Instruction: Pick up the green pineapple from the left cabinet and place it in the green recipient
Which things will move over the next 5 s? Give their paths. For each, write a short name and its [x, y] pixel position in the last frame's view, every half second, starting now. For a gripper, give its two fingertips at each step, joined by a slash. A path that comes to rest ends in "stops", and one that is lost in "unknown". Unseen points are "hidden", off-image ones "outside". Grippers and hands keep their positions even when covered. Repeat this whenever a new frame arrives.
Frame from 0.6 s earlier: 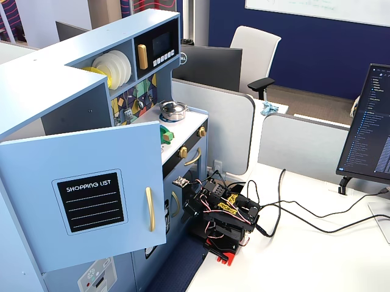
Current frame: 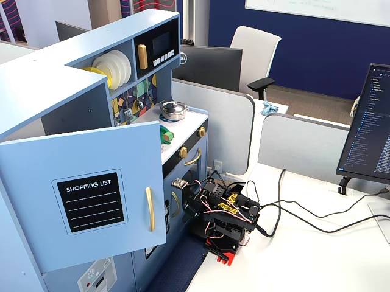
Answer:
black robot gripper: [182, 223]/[180, 221] [164, 220]/[162, 217] [148, 217]/[146, 213] [139, 215]/[138, 210] [130, 214]/[130, 206] [121, 213]/[122, 203] [113, 214]/[115, 200] [107, 212]/[110, 196] [103, 210]/[106, 195] [100, 210]/[103, 197] [98, 209]/[100, 199]

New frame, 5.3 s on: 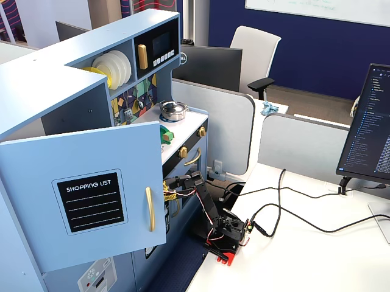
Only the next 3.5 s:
black robot gripper: [96, 208]/[98, 198] [118, 191]/[119, 182] [134, 172]/[136, 162] [127, 140]/[132, 132] [126, 132]/[133, 122] [130, 140]/[136, 127] [157, 180]/[159, 172] [182, 218]/[180, 215]

